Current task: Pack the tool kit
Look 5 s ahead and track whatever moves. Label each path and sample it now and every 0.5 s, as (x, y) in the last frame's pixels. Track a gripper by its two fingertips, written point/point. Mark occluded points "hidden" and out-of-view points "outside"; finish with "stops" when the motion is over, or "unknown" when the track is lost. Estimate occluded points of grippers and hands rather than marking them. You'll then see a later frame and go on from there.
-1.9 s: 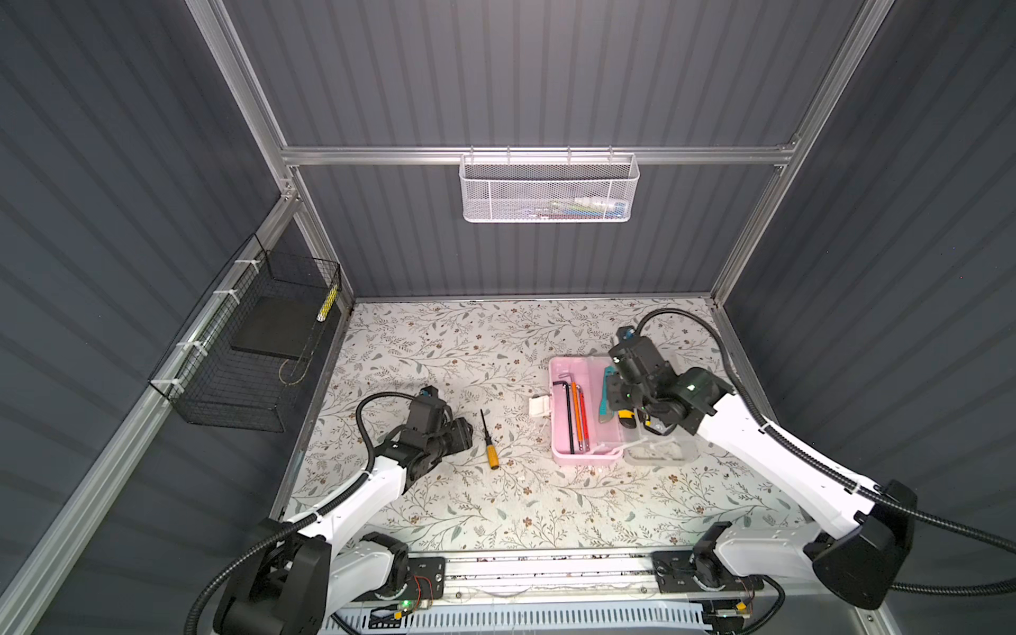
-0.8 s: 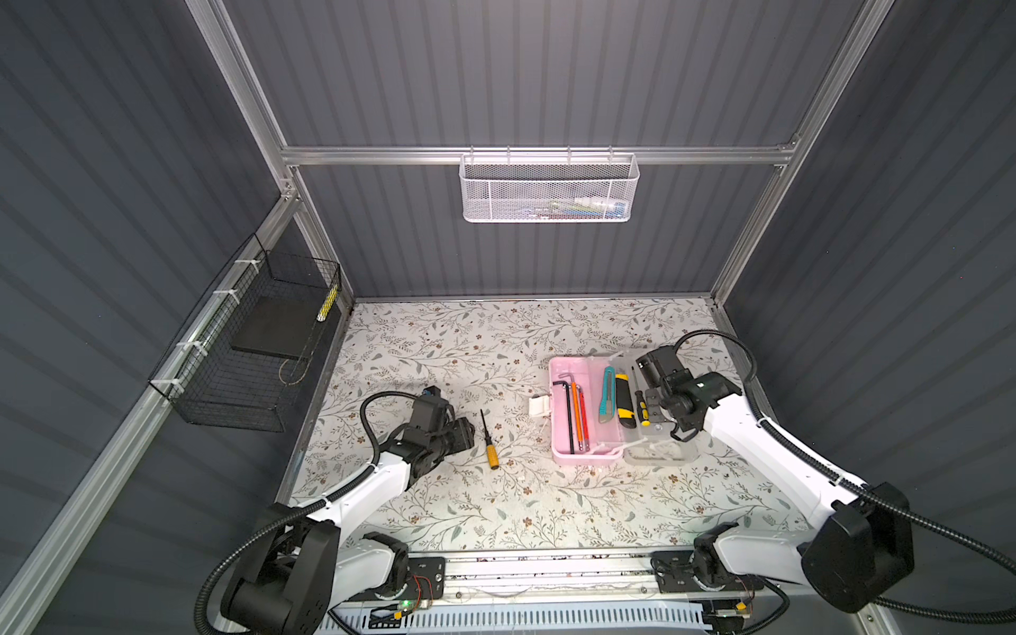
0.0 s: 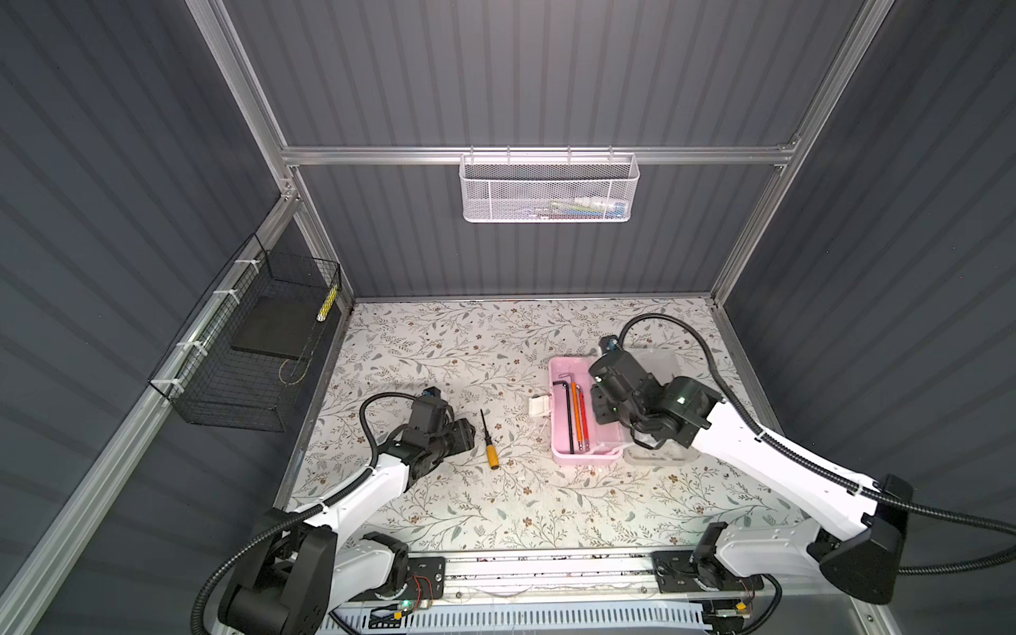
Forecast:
orange-handled screwdriver: (489, 441) (489, 441) hidden hidden hidden hidden (575, 365) (668, 344) (681, 362) hidden hidden
robot's left gripper: (451, 437)/(473, 430) (454, 435)/(477, 428) (440, 441)/(457, 428) (440, 440)/(457, 428) (439, 441)/(456, 429) (437, 440)/(455, 428) (435, 435)/(453, 423) (449, 429)/(469, 421) (456, 428)/(476, 420) (457, 426)/(477, 419) (458, 418)/(479, 411)
robot's right gripper: (594, 392)/(611, 389) (494, 437)/(508, 431) (479, 453)/(493, 447) (482, 454)/(493, 449) (485, 455)/(492, 451) (498, 445)/(505, 442) (576, 388)/(584, 386) (659, 375)/(668, 375) (670, 388)/(679, 389) (667, 407)/(676, 408) (665, 407)/(684, 410)

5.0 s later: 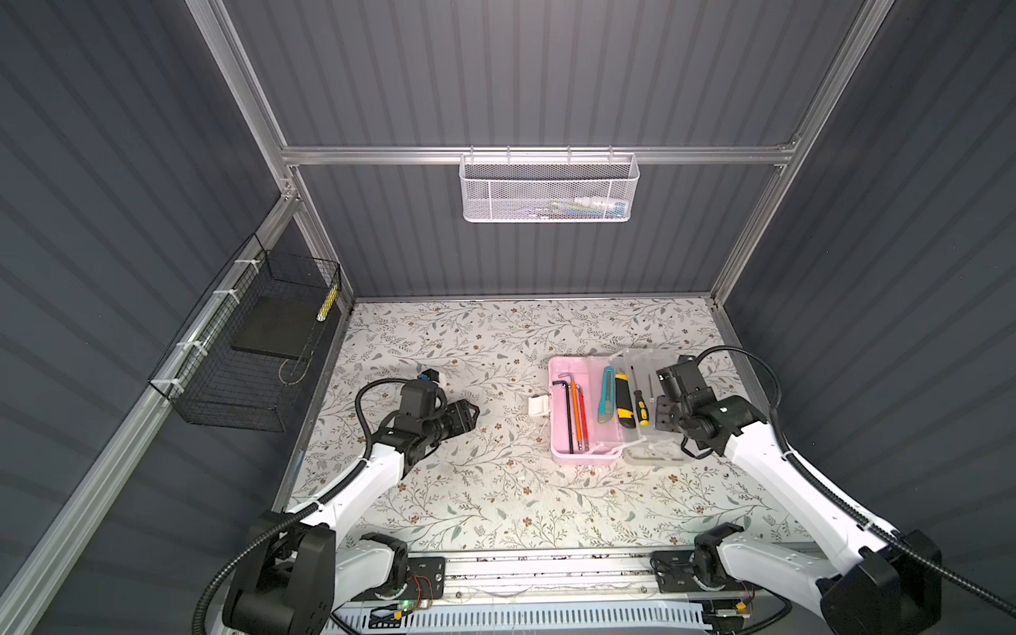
orange-handled screwdriver: hidden (670, 395) (670, 395) (662, 402) (643, 396) (618, 384) (613, 381) (613, 381) (613, 382) (610, 383) (586, 379)
pink toolbox with clear lid: (619, 408) (619, 408) (619, 408) (610, 410) (592, 405) (575, 398) (571, 397) stops
small clear-handled screwdriver: (652, 395) (652, 395) (652, 395) (643, 399) (623, 393) (597, 384) (592, 383) (592, 383) (592, 383) (587, 386) (568, 387)
robot's left gripper: (458, 418)/(479, 411) (495, 384)/(518, 382) (536, 370)/(558, 373) (543, 369)/(552, 370) (528, 368)/(530, 368) (499, 368)/(502, 368) (500, 368)/(502, 368) (500, 368)/(502, 368) (504, 367)/(506, 366) (513, 370)/(515, 369) (512, 369)/(514, 369)
robot's right gripper: (665, 407)/(684, 410) (660, 406)/(679, 411) (654, 422)/(674, 427) (656, 425)/(676, 431) (658, 425)/(678, 431) (659, 435)/(674, 443) (645, 429)/(656, 436) (635, 426)/(640, 429) (640, 427)/(642, 429) (650, 417)/(653, 418) (611, 390)/(614, 389)

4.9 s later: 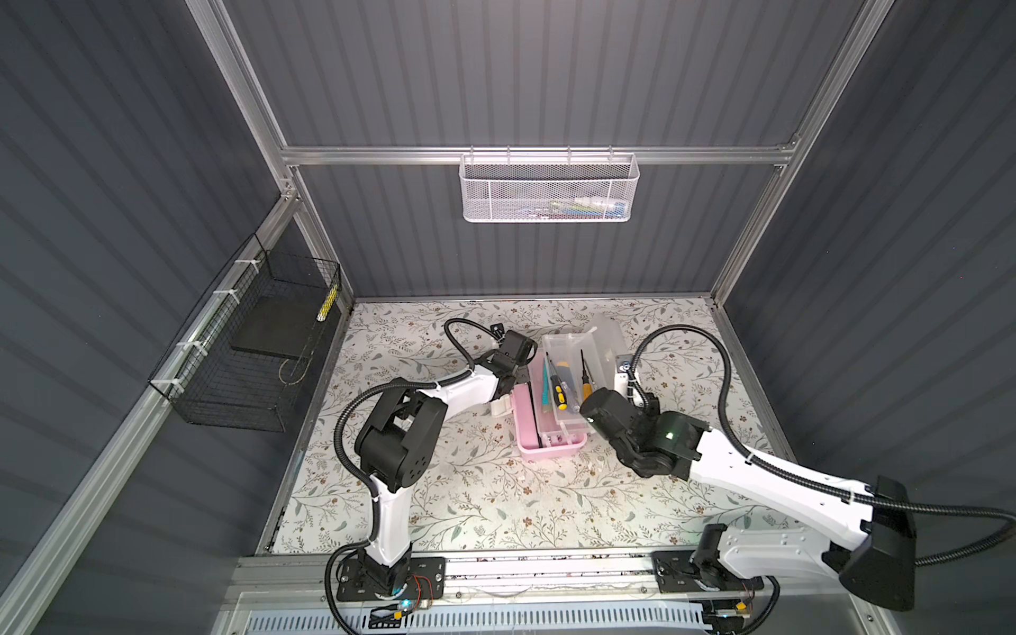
robot's left gripper: (511, 369)/(514, 369) (516, 367)/(518, 367) (524, 374)/(527, 374) (514, 375)/(528, 373) (506, 369)/(527, 366) (490, 369)/(511, 364) (486, 377)/(508, 374) (482, 394)/(503, 392) (490, 403)/(507, 400) (501, 413)/(513, 408) (507, 413)/(517, 409)
robot's right gripper: (621, 392)/(624, 392) (561, 400)/(564, 399) (518, 416)/(531, 410) (534, 402)/(551, 396) (556, 401)/(572, 398) (552, 405)/(567, 402) (550, 416)/(565, 413) stops

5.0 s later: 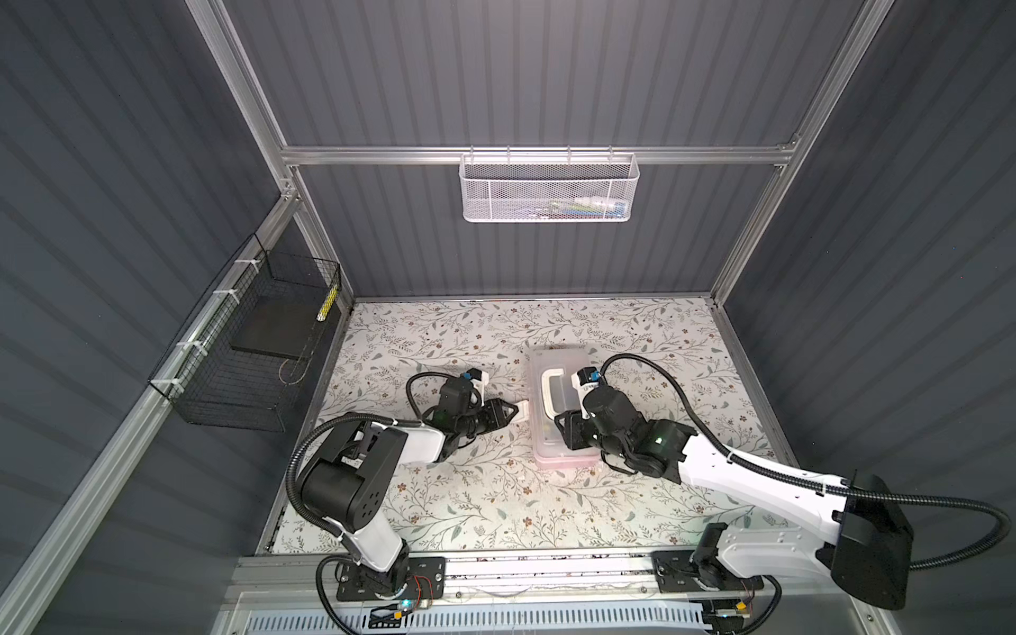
robot's left gripper: (507, 413)/(517, 409) (510, 411)/(519, 407) (514, 412)/(521, 409) (516, 411)/(519, 410) (515, 409)/(518, 407) (517, 405)/(522, 402) (518, 404)/(525, 400) (520, 404)/(526, 402) (524, 405)/(529, 403) stops
robot's right gripper: (554, 416)/(567, 414) (535, 406)/(546, 403) stops

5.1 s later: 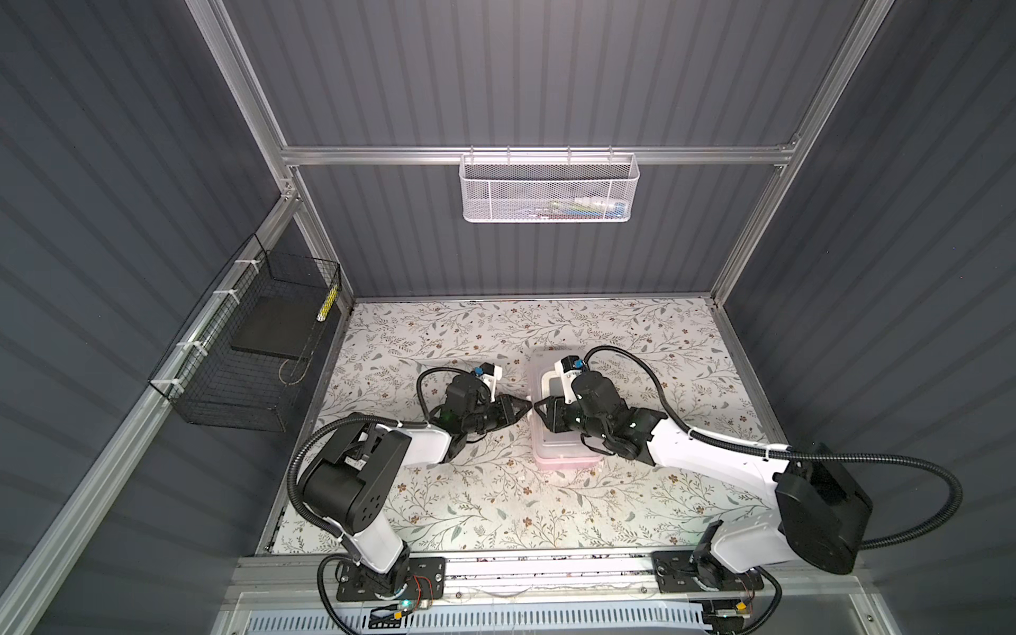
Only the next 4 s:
robot's left gripper: (528, 409)/(533, 406) (520, 410)/(534, 405) (487, 388)/(520, 382) (433, 374)/(474, 371) (375, 399)/(413, 391) (385, 392)/(422, 386) stops
robot's right gripper: (534, 404)/(545, 403) (536, 403)/(546, 402) (544, 393)/(566, 388) (592, 368)/(627, 359) (617, 352)/(659, 347) (656, 352)/(700, 356) (672, 375)/(713, 382) stops

